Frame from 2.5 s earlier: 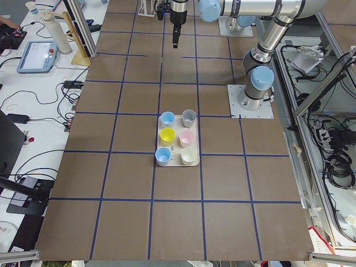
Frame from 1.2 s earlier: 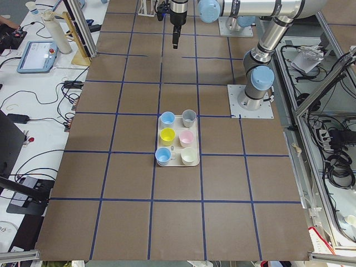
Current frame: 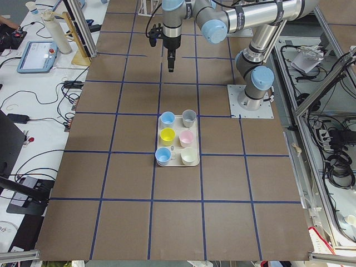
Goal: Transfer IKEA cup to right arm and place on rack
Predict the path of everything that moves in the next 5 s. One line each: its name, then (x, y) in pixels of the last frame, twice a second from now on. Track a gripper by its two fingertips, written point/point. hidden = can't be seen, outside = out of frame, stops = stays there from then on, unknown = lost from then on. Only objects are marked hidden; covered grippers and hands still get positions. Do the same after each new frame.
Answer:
light blue cup: (167, 120) (167, 120) (167, 120) (167, 120) (167, 120) (167, 120) (167, 120) (166, 117) (163, 111) (160, 105) hidden
robot's left gripper: (171, 72)/(172, 59) (165, 92)/(169, 79) (161, 112)/(168, 100) (161, 118)/(168, 108) (162, 123)/(168, 112) (163, 125)/(168, 116) (164, 126)/(169, 117) (165, 126)/(168, 119) (166, 123)/(166, 122) (158, 113)/(158, 113) (151, 75)/(151, 74)

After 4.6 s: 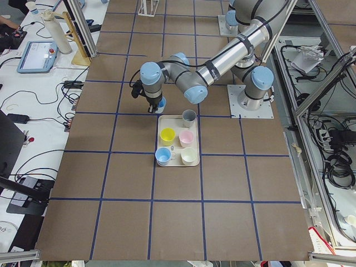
robot's left gripper: (157, 110)/(157, 109) (151, 69)/(150, 69) (151, 28)/(151, 28) outside outside outside outside outside outside outside outside

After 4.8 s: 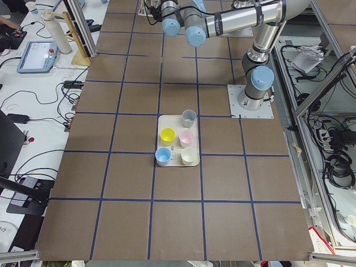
robot's left gripper: outside outside (170, 13)/outside (167, 40)/(159, 25) (166, 55)/(163, 43) (171, 54)/(169, 43) (174, 48)/(174, 37) (171, 51)/(171, 40) stops

